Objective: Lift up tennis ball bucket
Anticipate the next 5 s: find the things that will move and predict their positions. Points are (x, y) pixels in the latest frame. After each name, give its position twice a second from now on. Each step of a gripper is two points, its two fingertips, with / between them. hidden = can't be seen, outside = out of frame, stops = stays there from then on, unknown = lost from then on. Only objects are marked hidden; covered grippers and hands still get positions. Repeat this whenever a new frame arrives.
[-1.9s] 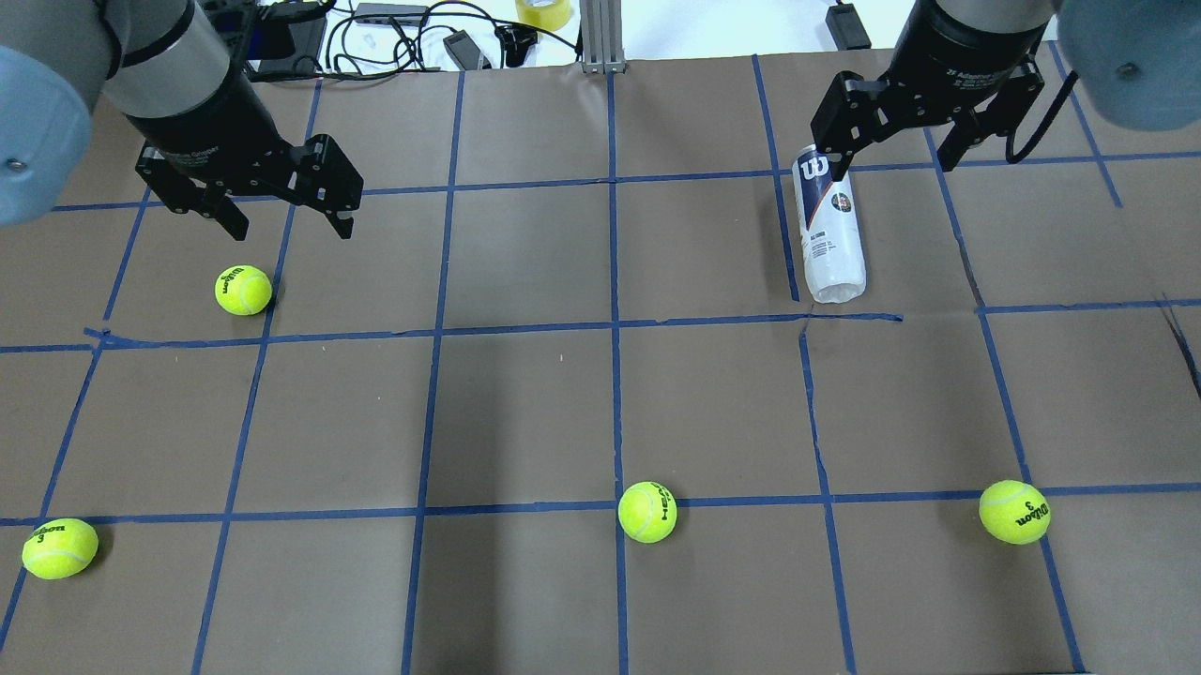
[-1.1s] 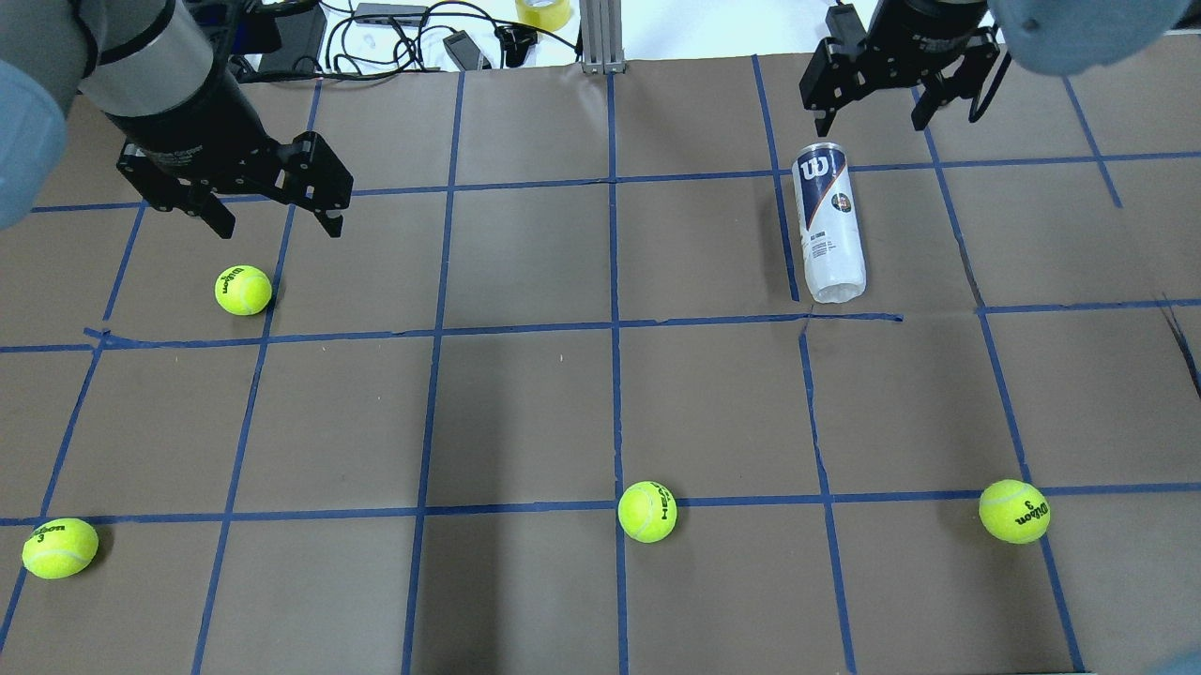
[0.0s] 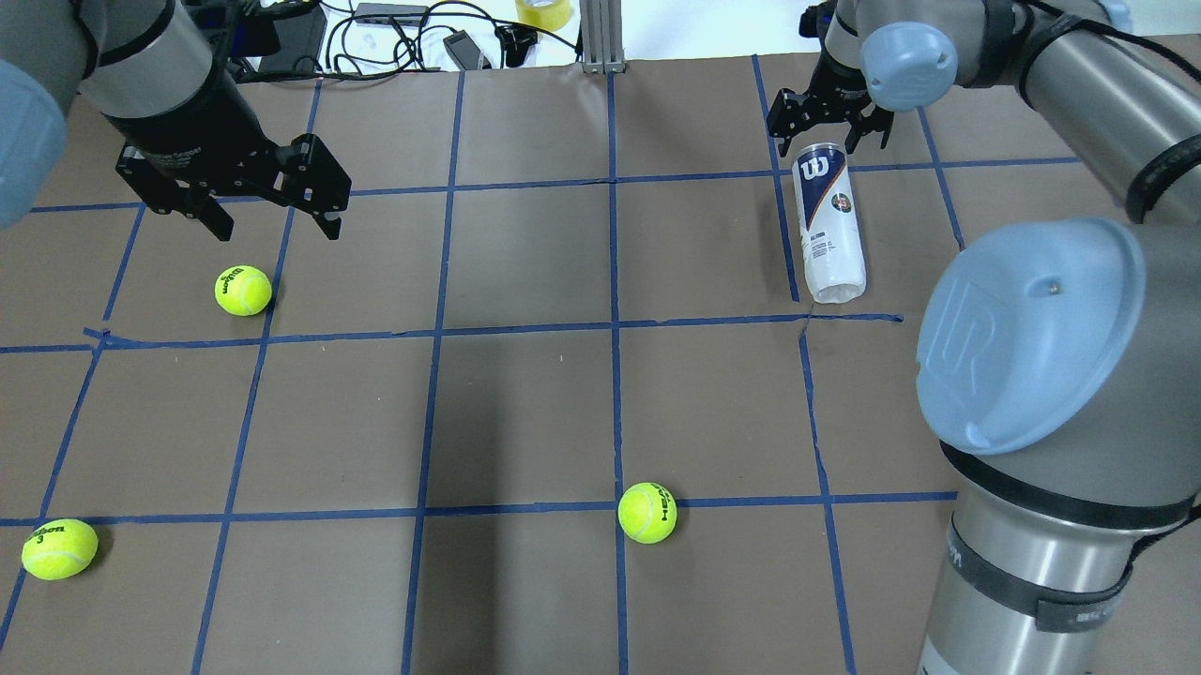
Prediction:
white and blue tennis ball can: (829, 223) (826, 223) (826, 225) (798, 222) (763, 217) (732, 214) (632, 243) (596, 259) (590, 270) stops
robot's left gripper: (234, 233)/(333, 231) (234, 234)/(333, 232) (234, 240)/(332, 237) (210, 232)/(310, 226) (166, 221)/(269, 211) (141, 213)/(246, 199) (136, 212)/(240, 198) (134, 212)/(239, 198) (135, 213)/(240, 198) (157, 211)/(257, 193) (230, 218)/(315, 195)
robot's right gripper: (789, 148)/(850, 145) (789, 158)/(849, 155) (789, 181)/(846, 178) (791, 182)/(837, 179) (774, 170)/(810, 167) (663, 178)/(694, 165) (550, 234)/(571, 207) (538, 267)/(549, 227) (537, 279)/(554, 223) (588, 229)/(615, 178) (694, 191)/(744, 141)

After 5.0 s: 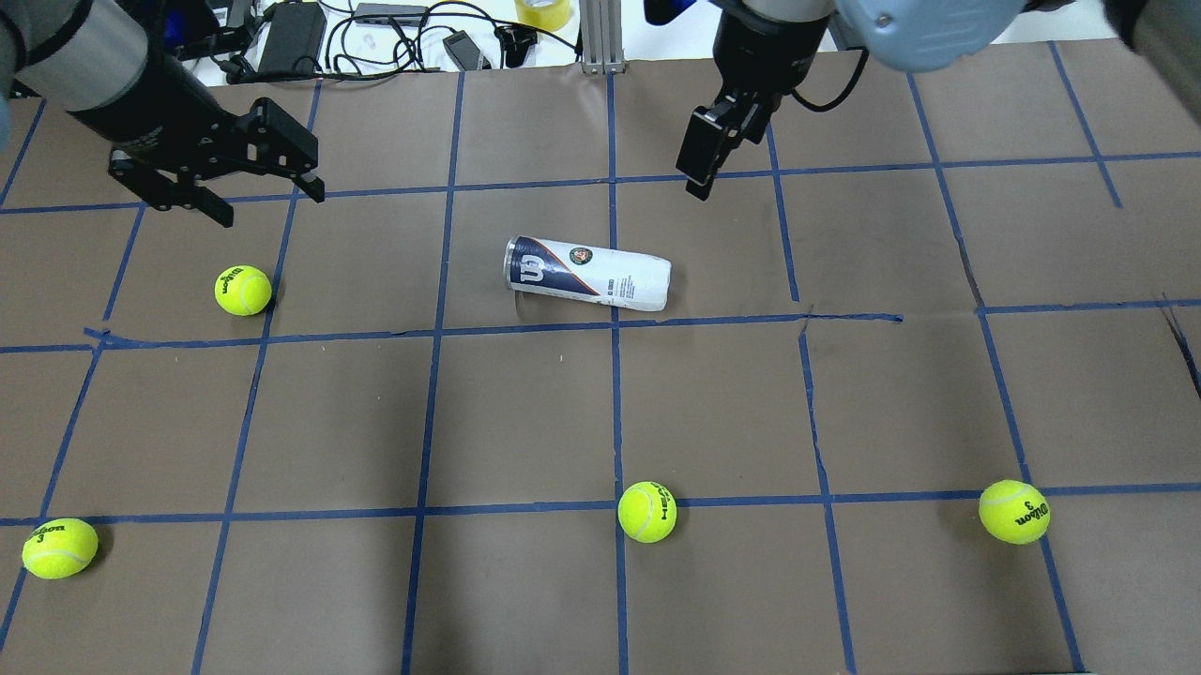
white and blue tennis ball can: (587, 274) (587, 274) (587, 274) (587, 274) (587, 274) (596, 273) (617, 266) (589, 240) (492, 203) (455, 180) (462, 159)
robot's left gripper: (230, 218)/(315, 195) (319, 217)/(386, 191) (397, 230)/(453, 202) (452, 254)/(506, 233) (489, 262)/(542, 243) (520, 264)/(570, 247) (540, 256)/(566, 246) (523, 204)/(533, 198) (464, 129)/(469, 127) (432, 103)/(436, 102) (467, 101)/(472, 101)
robot's right gripper: (694, 191)/(744, 141) (762, 178)/(853, 138) (777, 131)/(882, 119) (826, 118)/(932, 117) (832, 129)/(940, 128) stops

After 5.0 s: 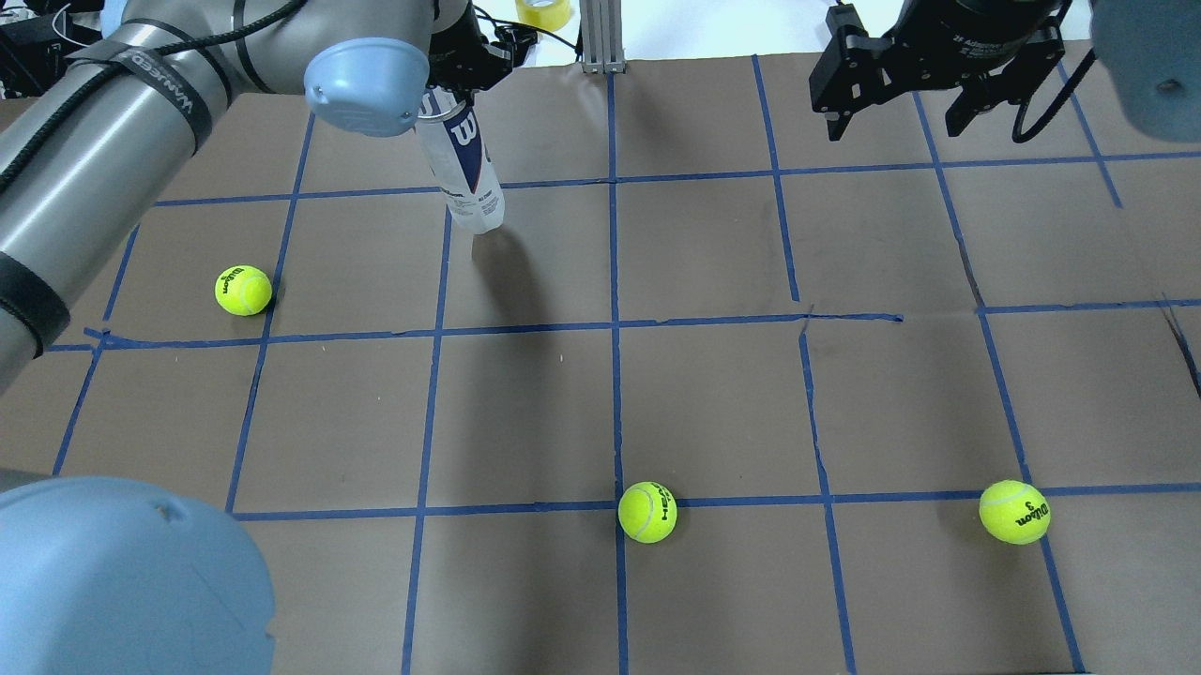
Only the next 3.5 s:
white and blue tennis ball can: (462, 159) (492, 185) (507, 193) stops
robot's left gripper: (467, 101)/(472, 101) (500, 128)/(504, 128) (519, 141)/(526, 141) (498, 132)/(546, 134) (399, 98)/(486, 99) (233, 113)/(328, 114) (179, 171)/(277, 170) (179, 176)/(278, 174)
robot's right gripper: (837, 130)/(945, 127) (837, 130)/(945, 127) (837, 130)/(945, 127) (837, 130)/(945, 127) (837, 130)/(945, 127) (835, 128)/(943, 125) (807, 68)/(914, 69) (828, 89)/(934, 84)

